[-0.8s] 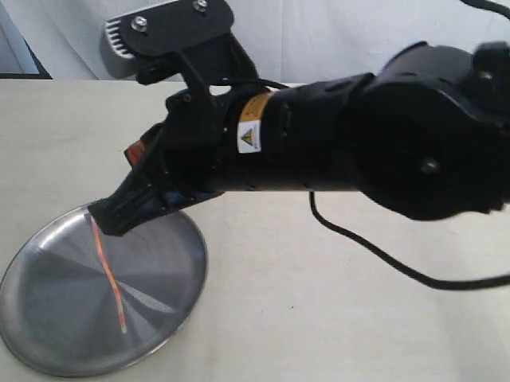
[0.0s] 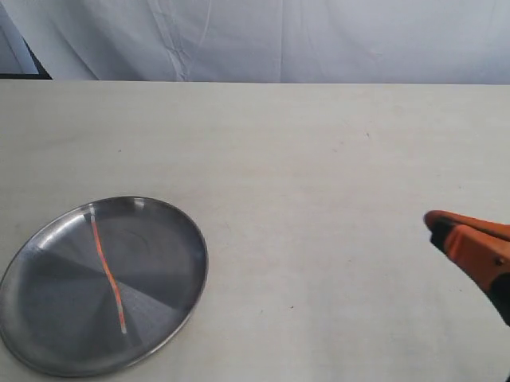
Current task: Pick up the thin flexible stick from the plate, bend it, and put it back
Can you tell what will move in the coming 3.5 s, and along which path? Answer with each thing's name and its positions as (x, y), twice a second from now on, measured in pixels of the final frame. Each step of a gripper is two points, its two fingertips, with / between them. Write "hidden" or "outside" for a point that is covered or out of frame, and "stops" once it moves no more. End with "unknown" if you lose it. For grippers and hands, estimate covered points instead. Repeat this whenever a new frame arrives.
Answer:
robot's right gripper: (428, 231)/(428, 231) outside outside stops

